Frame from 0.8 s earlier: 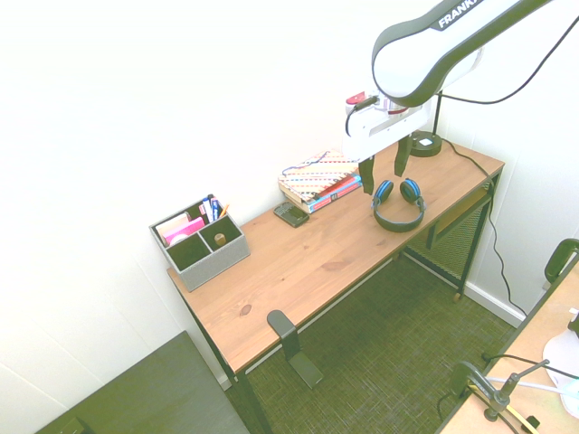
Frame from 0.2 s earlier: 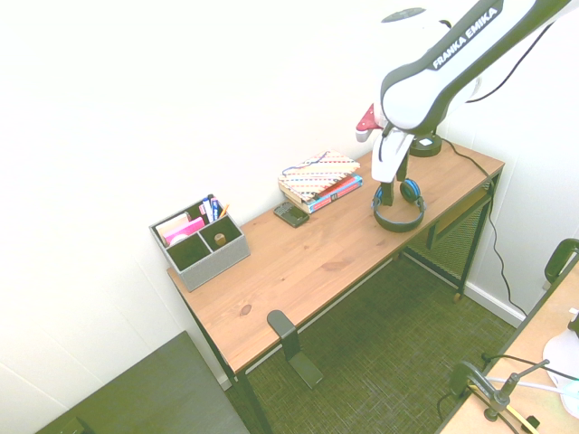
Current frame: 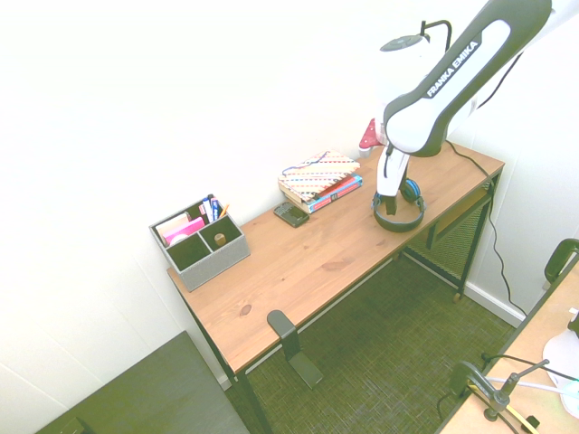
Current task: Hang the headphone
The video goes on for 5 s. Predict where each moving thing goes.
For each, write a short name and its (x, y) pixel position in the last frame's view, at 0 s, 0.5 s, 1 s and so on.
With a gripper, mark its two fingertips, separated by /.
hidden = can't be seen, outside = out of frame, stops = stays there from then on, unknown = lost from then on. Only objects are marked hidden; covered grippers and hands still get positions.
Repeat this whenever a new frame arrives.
black and blue headphones: (399, 205) (399, 205) (399, 205) (399, 205) (399, 206) (399, 207) (402, 201) (406, 187) (409, 206) (389, 302) (367, 332)
robot gripper: (391, 214)/(403, 191) (399, 227)/(407, 203) (392, 234)/(403, 210) (393, 243)/(404, 217) (396, 240)/(403, 222) (398, 237)/(402, 227) (394, 227)/(398, 221) (384, 209)/(390, 206) (376, 231)/(384, 227) (337, 330)/(346, 325) (316, 356)/(324, 351)

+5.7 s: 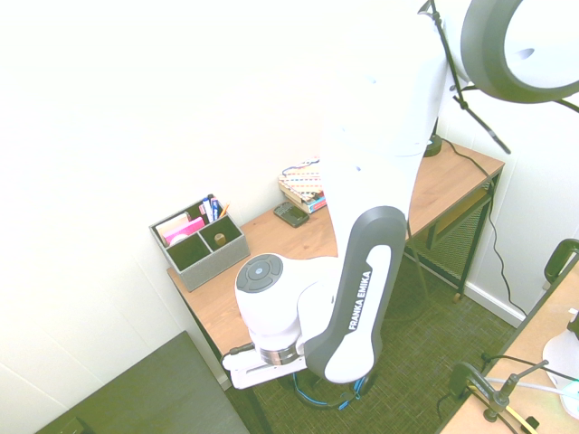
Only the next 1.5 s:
black and blue headphones: (337, 372) (325, 374) (313, 377) (301, 380)
robot gripper: (288, 390)/(296, 386) (284, 366)/(302, 358) (280, 343)/(308, 330) (277, 321)/(313, 304)

